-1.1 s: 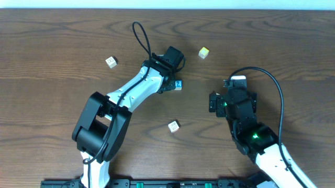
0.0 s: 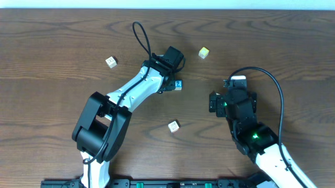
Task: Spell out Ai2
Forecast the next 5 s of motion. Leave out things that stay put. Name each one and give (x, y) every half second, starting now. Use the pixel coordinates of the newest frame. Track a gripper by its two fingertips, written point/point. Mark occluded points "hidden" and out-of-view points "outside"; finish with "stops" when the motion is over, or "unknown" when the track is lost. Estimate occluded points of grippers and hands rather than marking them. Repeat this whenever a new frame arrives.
robot's left gripper: (163, 82)/(171, 82) (162, 81)/(162, 81) (159, 78)/(159, 78) (170, 95)/(170, 95) (170, 95)/(170, 95) (167, 90)/(167, 90) (167, 88)/(167, 88) (147, 81)/(154, 80) (91, 83)/(122, 75) (55, 122)/(92, 121) (52, 134)/(85, 125)

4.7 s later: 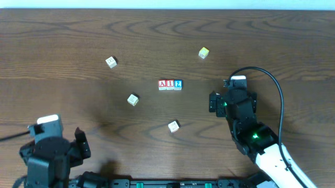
robot's left gripper: (47, 130)/(84, 124) (60, 135)/(90, 127) (67, 131)/(95, 123) (70, 131)/(97, 123) (73, 134)/(99, 127) stops
robot's right gripper: (214, 92)/(242, 91) (214, 92)/(242, 91) (214, 92)/(242, 91) (214, 92)/(242, 91) (214, 92)/(242, 91) (214, 92)/(242, 91) (221, 99)/(249, 98) (233, 117)/(260, 120) (241, 111)/(269, 116) stops

